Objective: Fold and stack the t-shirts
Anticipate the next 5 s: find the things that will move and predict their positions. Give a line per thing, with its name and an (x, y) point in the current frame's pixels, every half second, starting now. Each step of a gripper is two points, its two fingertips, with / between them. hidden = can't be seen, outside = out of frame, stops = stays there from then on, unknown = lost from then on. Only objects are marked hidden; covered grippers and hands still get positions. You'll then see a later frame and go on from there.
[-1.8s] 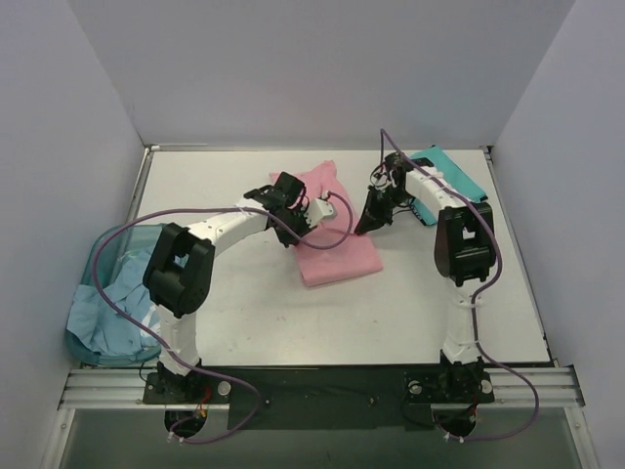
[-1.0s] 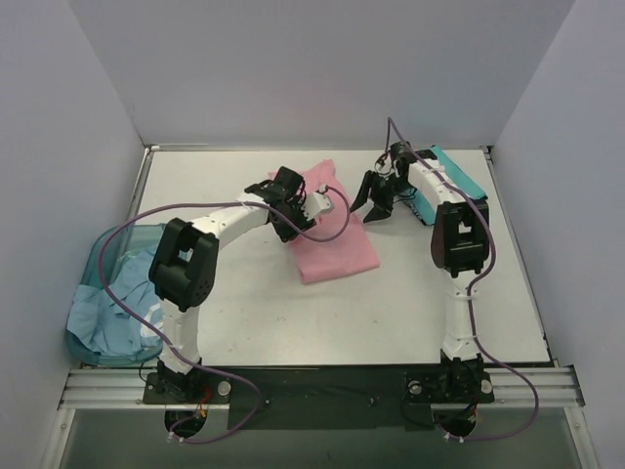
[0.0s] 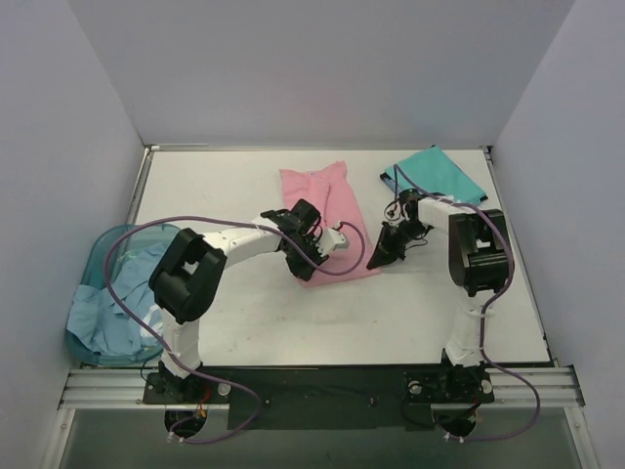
pink t-shirt: (329, 226) (330, 225) (331, 225) (332, 234) (323, 269) (309, 307) (303, 296) (304, 283) (304, 279) stops
robot's left gripper: (307, 277)/(308, 279) (302, 267)/(300, 281) (305, 269)/(300, 291) (299, 280)/(299, 280) (286, 309)/(286, 309) (267, 330)/(267, 330) (265, 283)/(265, 283) (268, 264)/(268, 264) (264, 249)/(270, 254) (257, 241)/(270, 251) (267, 259)/(271, 261)
robot's right gripper: (368, 267)/(370, 268) (374, 261)/(388, 269) (365, 274)/(375, 281) (368, 282)/(370, 284) (368, 324)/(371, 325) (361, 328)/(364, 329) (339, 272)/(342, 273) (332, 258)/(335, 259) (328, 238)/(342, 245) (332, 245)/(349, 249) (334, 255)/(336, 256)

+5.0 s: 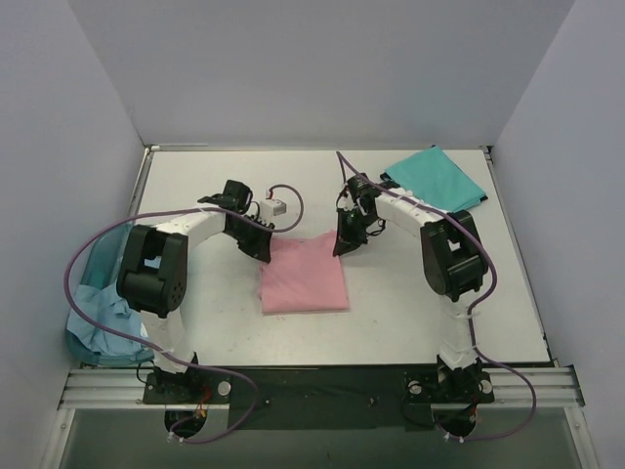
pink t-shirt: (303, 275) (305, 272) (303, 272) (301, 271) (302, 252) (307, 239) (307, 257) (306, 308) (309, 313) (309, 304) (309, 301)
robot's left gripper: (269, 260)/(270, 260) (266, 249)/(272, 253) (265, 251)/(271, 256) (271, 248)/(271, 248) (273, 223)/(273, 223) (280, 212)/(280, 212) (275, 251)/(275, 251) (267, 301)/(267, 301) (271, 281)/(271, 281) (271, 273)/(271, 273) (260, 254)/(272, 258)
robot's right gripper: (334, 255)/(336, 255) (335, 249)/(337, 249) (332, 254)/(335, 254) (331, 254)/(334, 254) (331, 233)/(333, 234) (330, 213)/(332, 214) (342, 256)/(344, 256) (348, 309)/(350, 308) (353, 287)/(355, 288) (343, 268)/(345, 269) (342, 254)/(360, 256)

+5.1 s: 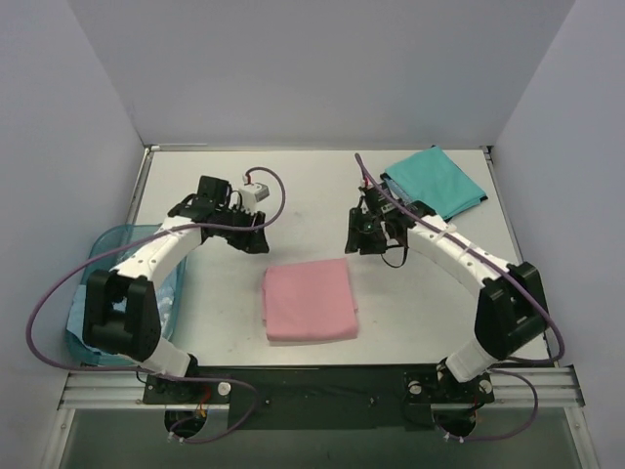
pink t-shirt: (309, 301) (309, 301) (305, 297) (305, 297) (304, 299) (303, 299) (303, 299) (303, 299) (304, 298) (320, 277) (370, 244)
robot's left gripper: (261, 245)/(269, 250) (278, 272)/(278, 272) (273, 252)/(273, 252) (286, 313)/(286, 313) (269, 324)/(269, 324) (274, 332)/(274, 332) (270, 283)/(274, 290) (250, 289)/(264, 290) (269, 296)/(274, 295) (250, 275)/(263, 273) (227, 267)/(242, 267)
robot's right gripper: (347, 252)/(359, 252) (337, 265)/(340, 266) (335, 254)/(338, 254) (329, 305)/(332, 305) (342, 310)/(344, 311) (335, 329)/(337, 330) (333, 293)/(353, 295) (328, 286)/(348, 291) (325, 288)/(330, 290) (340, 263)/(343, 263) (387, 219)/(390, 217)

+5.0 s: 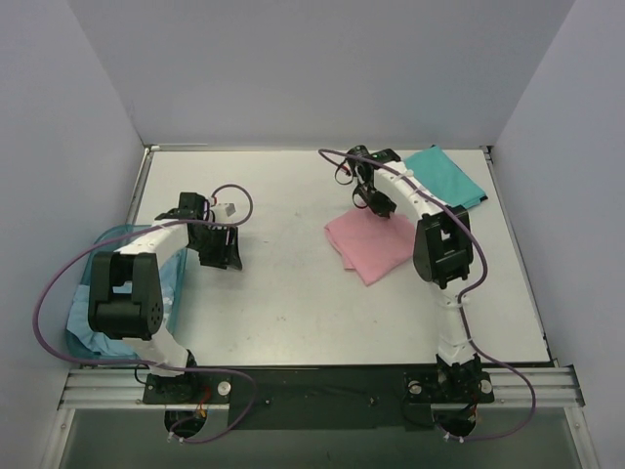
pink t-shirt: (374, 241) (387, 222) (392, 210) (393, 208) (391, 213) (389, 217) (362, 227) (358, 246) (366, 250) stops
robot's right gripper: (390, 216)/(392, 214) (407, 190)/(410, 188) (408, 182)/(410, 180) (408, 176)/(410, 174) (404, 202)/(407, 200) (402, 204)/(405, 204) (379, 221)/(382, 222) (383, 257)/(386, 259) (401, 255)/(424, 269) (374, 226)/(401, 219) (381, 242)/(390, 238)

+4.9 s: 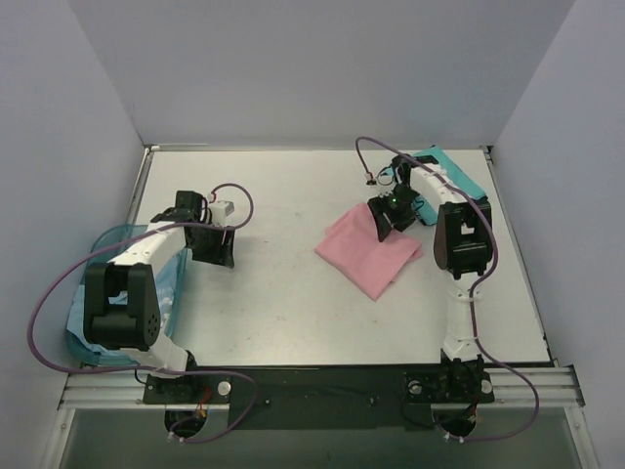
pink t-shirt: (368, 250) (376, 240) (404, 208) (411, 189) (420, 174) (431, 177) (435, 179) stops
robot's left gripper: (218, 262)/(233, 265) (217, 263)/(232, 266) (216, 264)/(231, 267) (215, 264)/(231, 267) (215, 264)/(230, 267) (216, 265)/(231, 269) (216, 266)/(231, 270) (213, 260)/(228, 265) (212, 262)/(227, 268) (206, 247)/(224, 256) (201, 263)/(221, 265)
robot's right gripper: (380, 241)/(393, 236) (389, 229)/(392, 227) (422, 187)/(425, 185) (424, 164)/(428, 163) (440, 154)/(444, 153) (449, 165)/(453, 163) (461, 162)/(494, 155) (456, 168)/(459, 168) (465, 180)/(468, 182) (440, 176)/(477, 184) (429, 258)/(465, 267)

